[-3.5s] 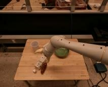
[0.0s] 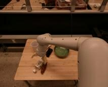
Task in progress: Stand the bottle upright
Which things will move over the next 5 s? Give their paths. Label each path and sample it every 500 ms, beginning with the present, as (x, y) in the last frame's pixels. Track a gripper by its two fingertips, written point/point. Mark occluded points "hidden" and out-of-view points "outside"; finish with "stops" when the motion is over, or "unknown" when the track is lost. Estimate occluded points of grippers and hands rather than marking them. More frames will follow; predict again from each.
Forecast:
robot's right gripper: (44, 63)/(32, 58) (44, 65)/(34, 60) (44, 64)/(34, 59) (43, 64)/(33, 59) (42, 64)/(32, 60) (41, 64)/(30, 61) (43, 64)/(32, 61) (42, 64)/(31, 61) (42, 65)/(32, 62) (43, 66)/(33, 62) (40, 64)/(35, 62)

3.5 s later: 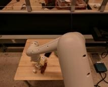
clear plastic bottle with white cap: (40, 63) (40, 63) (40, 63) (40, 62) (41, 61) (41, 60) (41, 59) (44, 53) (46, 51) (47, 48) (49, 45)
robot's right gripper: (42, 64)/(31, 61) (42, 65)/(32, 62) (43, 66)/(33, 62) (40, 64)/(35, 62) (37, 63)/(37, 63) (39, 64)/(35, 62) (40, 57)/(39, 57) (41, 52)/(40, 51) (45, 49)/(44, 49) (49, 46)/(48, 45) (49, 43)/(49, 42)

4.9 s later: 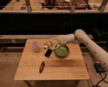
clear plastic bottle with white cap: (48, 45) (49, 47) (50, 45) (49, 48) (49, 51) (48, 54) (48, 57) (49, 58) (51, 57) (52, 57) (54, 56)
robot's right gripper: (49, 43)/(49, 42) (50, 45)/(50, 44) (51, 43)/(51, 42) (51, 41)/(51, 40) (49, 43)/(49, 42) (49, 51)/(48, 50) (49, 58)/(47, 53) (48, 54)/(47, 52) (49, 55)/(49, 53) (51, 55)/(50, 53) (54, 55)/(53, 54)

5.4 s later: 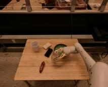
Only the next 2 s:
clear plastic bottle with white cap: (55, 56) (58, 56) (56, 56) (54, 59) (53, 61)
robot's right gripper: (55, 54)/(55, 53) (58, 54)/(58, 53) (56, 55)/(56, 54) (53, 58)/(53, 57) (54, 58)/(54, 57)

